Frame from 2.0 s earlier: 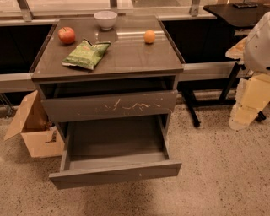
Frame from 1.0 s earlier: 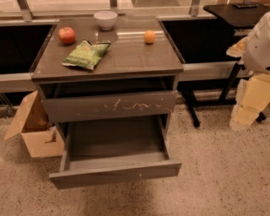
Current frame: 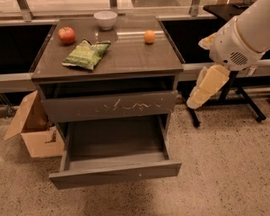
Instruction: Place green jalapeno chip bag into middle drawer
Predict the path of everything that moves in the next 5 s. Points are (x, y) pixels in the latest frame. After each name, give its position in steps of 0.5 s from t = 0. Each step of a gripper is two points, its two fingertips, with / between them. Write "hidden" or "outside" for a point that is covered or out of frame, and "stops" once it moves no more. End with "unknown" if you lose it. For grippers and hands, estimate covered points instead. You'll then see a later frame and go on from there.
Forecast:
robot gripper: (199, 43)/(190, 105) (192, 42)/(184, 101) (174, 37)/(167, 91) (152, 35)/(143, 82) (142, 35)/(132, 79) (136, 36)/(125, 77) (124, 35)/(112, 73) (112, 35)/(99, 72) (101, 35)/(85, 71) (97, 36)/(81, 71) (95, 40)/(80, 72)

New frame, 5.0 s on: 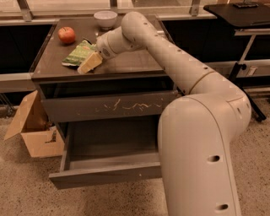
green jalapeno chip bag: (87, 54) (87, 54) (85, 52) (84, 49) (84, 38) (83, 41) (78, 48) (77, 58) (77, 69) (76, 70) (85, 82)
robot gripper: (95, 40)/(80, 72) (92, 45)/(80, 73) (90, 45)/(82, 65) (90, 42)/(85, 54) (92, 32)/(89, 41) (90, 34)/(87, 43) (86, 39)/(82, 49) (87, 48)/(84, 59) (87, 58)/(84, 70) (86, 58)/(83, 70) (95, 70)/(92, 82)

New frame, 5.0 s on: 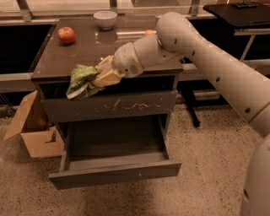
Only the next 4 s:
green jalapeno chip bag: (85, 82) (100, 99) (109, 108) (116, 119) (125, 128) (131, 134) (135, 138) (136, 141) (137, 151)
robot gripper: (95, 70)/(92, 82) (109, 88)/(107, 100) (118, 98)/(116, 110) (124, 108)/(122, 120) (132, 120)/(130, 131) (139, 126)/(136, 136) (142, 131)/(140, 140) (142, 132)/(140, 142) (141, 130)/(138, 146)

